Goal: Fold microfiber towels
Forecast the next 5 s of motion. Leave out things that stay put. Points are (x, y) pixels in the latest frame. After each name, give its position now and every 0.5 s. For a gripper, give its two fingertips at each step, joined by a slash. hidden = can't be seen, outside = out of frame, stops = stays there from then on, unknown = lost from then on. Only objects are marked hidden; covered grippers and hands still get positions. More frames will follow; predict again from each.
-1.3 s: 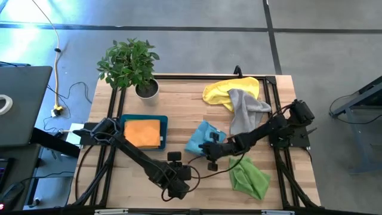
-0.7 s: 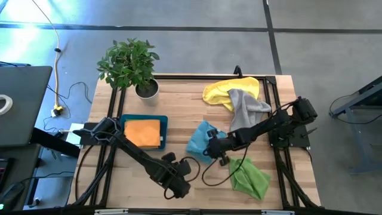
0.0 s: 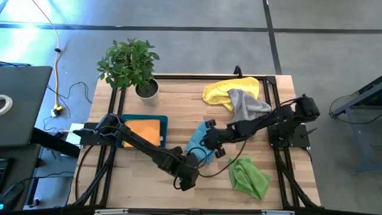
robot's left gripper: (186, 168)/(188, 173) (183, 169)/(185, 174) (182, 168)/(184, 173) (177, 171)/(179, 176) (176, 169)/(177, 174) (174, 171)/(176, 176) (173, 171)/(175, 176) (166, 171)/(169, 176) (169, 159)/(172, 165) (179, 150)/(182, 156) (186, 155)/(188, 161)
robot's right gripper: (205, 143)/(204, 138) (218, 131)/(217, 126) (201, 137)/(201, 132) (206, 138)/(205, 133) (223, 135)/(223, 130) (208, 143)/(205, 139) (208, 145)/(206, 141) (206, 143)/(208, 139) (206, 135)/(206, 130) (219, 135)/(219, 130) (228, 128)/(228, 123)

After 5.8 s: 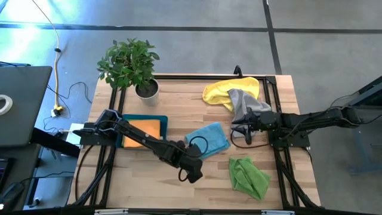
blue microfiber towel: (208, 141) (207, 141) (207, 141) (207, 141) (207, 141) (207, 140) (198, 137) (175, 132) (154, 130) (144, 130) (144, 131)
robot's left gripper: (192, 160)/(195, 166) (192, 157)/(197, 161) (187, 149)/(197, 151) (188, 147)/(198, 146) (191, 147)/(201, 145) (194, 143)/(199, 144) (197, 142)/(197, 142) (165, 132)/(166, 132) (144, 132)/(145, 132) (132, 130)/(132, 130) (129, 131)/(134, 133)

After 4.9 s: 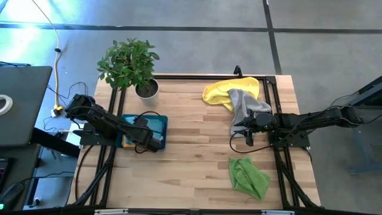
robot's left gripper: (129, 130)/(133, 132) (148, 135)/(154, 138) (185, 145)/(188, 151) (197, 157)/(200, 164) (200, 163)/(202, 170) (201, 163)/(203, 169) (201, 163)/(203, 169) (201, 163)/(203, 170) (202, 160)/(204, 167) stops
robot's right gripper: (234, 131)/(234, 126) (234, 131)/(234, 126) (234, 131)/(234, 126) (234, 131)/(234, 126) (234, 132)/(234, 127) (232, 131)/(232, 126) (229, 123)/(229, 119) (230, 124)/(229, 120) (226, 130)/(225, 125) (235, 131)/(238, 127) (224, 133)/(225, 129)

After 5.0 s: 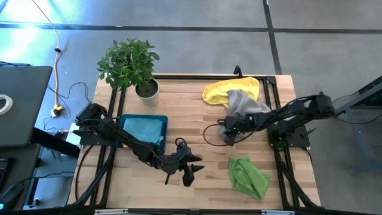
gray microfiber towel: (244, 113) (224, 122) (223, 123) (224, 123) (224, 123) (225, 125) (227, 127) (227, 127) (227, 127) (226, 127) (220, 129)
robot's left gripper: (202, 160)/(204, 167) (202, 161)/(204, 167) (201, 168)/(202, 175) (200, 157)/(201, 164) (195, 150)/(197, 157) (193, 148)/(194, 155) (196, 141)/(195, 148) (196, 132)/(195, 138) (196, 134)/(194, 140) (193, 139)/(193, 139) (192, 140)/(192, 140)
robot's right gripper: (224, 133)/(225, 129) (198, 138)/(199, 133) (211, 142)/(212, 138) (224, 146)/(225, 141) (225, 143)/(226, 141) (230, 155)/(230, 155) (238, 156)/(238, 156) (236, 154)/(236, 154) (235, 152)/(235, 152) (233, 153)/(233, 153) (232, 150)/(232, 150)

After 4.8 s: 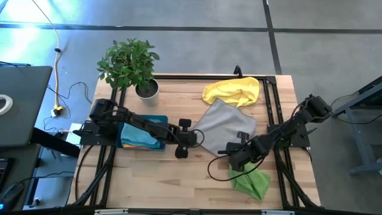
gray microfiber towel: (224, 127) (215, 133) (212, 125) (209, 118) (206, 111) (207, 107) (203, 140) (203, 136) (203, 132) stops
robot's left gripper: (191, 139)/(191, 139) (192, 137)/(192, 137) (189, 142)/(189, 142) (182, 126)/(182, 126) (178, 95)/(178, 95) (180, 118)/(180, 118) (182, 159)/(182, 159) (181, 143)/(181, 143) (182, 125)/(182, 125) (181, 119)/(181, 119) (180, 117)/(180, 118)
robot's right gripper: (232, 152)/(232, 152) (233, 146)/(233, 146) (240, 139)/(240, 139) (238, 134)/(238, 134) (234, 103)/(234, 103) (237, 116)/(237, 116) (232, 160)/(232, 160) (230, 141)/(230, 141) (228, 126)/(228, 126) (226, 121)/(226, 121) (229, 123)/(230, 119)

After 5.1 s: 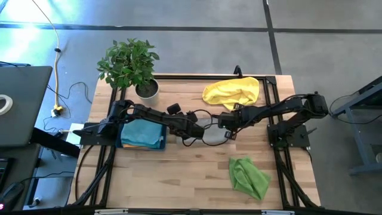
gray microfiber towel: (203, 131) (204, 131) (212, 134) (213, 134) (213, 134) (214, 134) stops
robot's left gripper: (179, 116)/(181, 118) (177, 134)/(178, 138) (175, 151)/(175, 155) (185, 136)/(185, 140) (192, 135)/(192, 137) (191, 145)/(191, 145) (195, 151)/(196, 151) stops
robot's right gripper: (229, 124)/(231, 119) (226, 136)/(227, 131) (234, 140)/(235, 135) (236, 139)/(239, 135) (244, 142)/(247, 138) (240, 148)/(244, 144) (238, 142)/(241, 138) (236, 140)/(240, 136) (239, 133)/(245, 129) (242, 139)/(248, 135) (238, 131)/(244, 127)

